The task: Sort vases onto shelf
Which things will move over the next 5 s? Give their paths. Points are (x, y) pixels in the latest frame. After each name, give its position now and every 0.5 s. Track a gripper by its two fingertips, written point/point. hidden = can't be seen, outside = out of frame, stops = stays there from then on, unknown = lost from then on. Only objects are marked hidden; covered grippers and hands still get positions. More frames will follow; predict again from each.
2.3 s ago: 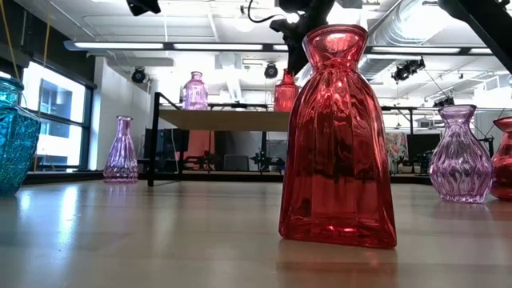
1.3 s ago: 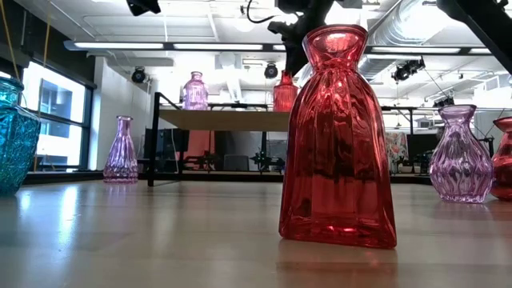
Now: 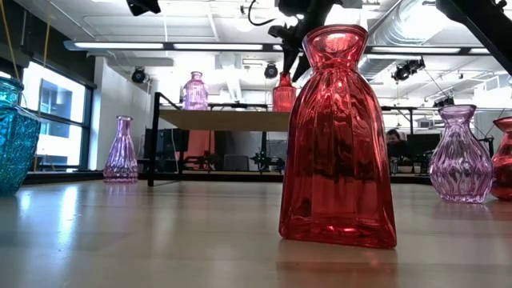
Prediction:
robot's right gripper: (284, 78)/(292, 82) (284, 78)/(293, 82) (284, 74)/(295, 79) (285, 72)/(295, 77) (281, 77)/(292, 82) (281, 79)/(291, 84) (279, 78)/(290, 83) (281, 77)/(292, 82) (281, 69)/(292, 76) (290, 34)/(302, 46) outside/(306, 14)

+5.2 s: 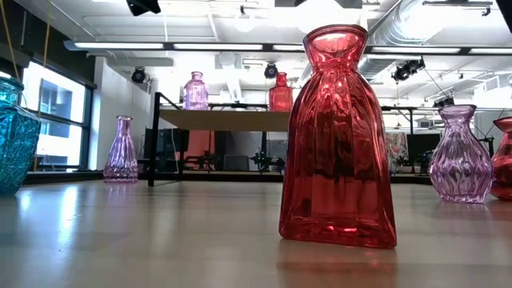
robot's right gripper: outside/(295, 4) outside outside outside outside outside outside outside outside outside outside

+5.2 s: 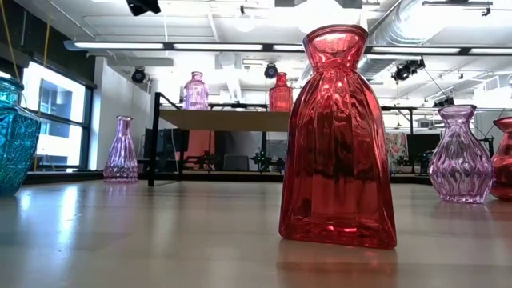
teal textured glass bottle: hidden hidden (486, 51) (430, 53) (346, 63) (286, 76) (269, 82) (293, 132) (335, 167) (379, 173) (378, 173)
robot's right gripper: outside outside outside (431, 15)/(431, 15) (347, 30)/(347, 30) (288, 45)/(288, 45) (266, 58)/(266, 58) (272, 61)/(272, 61) (283, 54)/(283, 54) (284, 32)/(287, 33) (342, 37)/(356, 44)

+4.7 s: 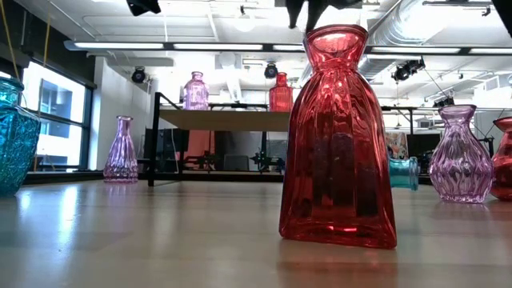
robot's right gripper: (298, 30)/(310, 36) (371, 47)/(384, 52) (398, 84)/(410, 92) (388, 97)/(394, 101) (388, 114)/(393, 119) (388, 118)/(392, 125) (363, 121)/(371, 136) (349, 126)/(363, 151) (355, 150)/(370, 169) (355, 168)/(375, 181) (358, 167)/(374, 179)

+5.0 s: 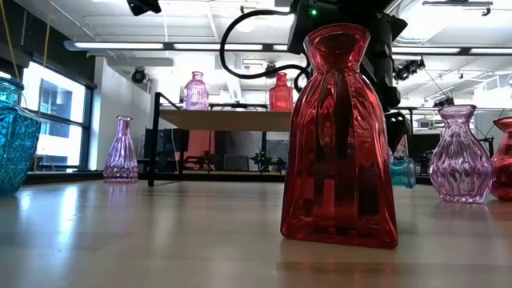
teal textured glass bottle: (370, 172) (364, 140) (358, 107) (352, 75) (403, 66) (445, 60) (456, 92) (451, 114) (460, 111) (468, 117) (471, 130)
robot's right gripper: (358, 167)/(374, 179) (338, 133)/(358, 154) (305, 87)/(331, 118) (336, 53)/(373, 86) (380, 43)/(429, 71) (425, 21)/(491, 45) (421, 71)/(489, 93) (412, 86)/(480, 108) (430, 84)/(508, 106) (453, 97)/outside (449, 97)/outside

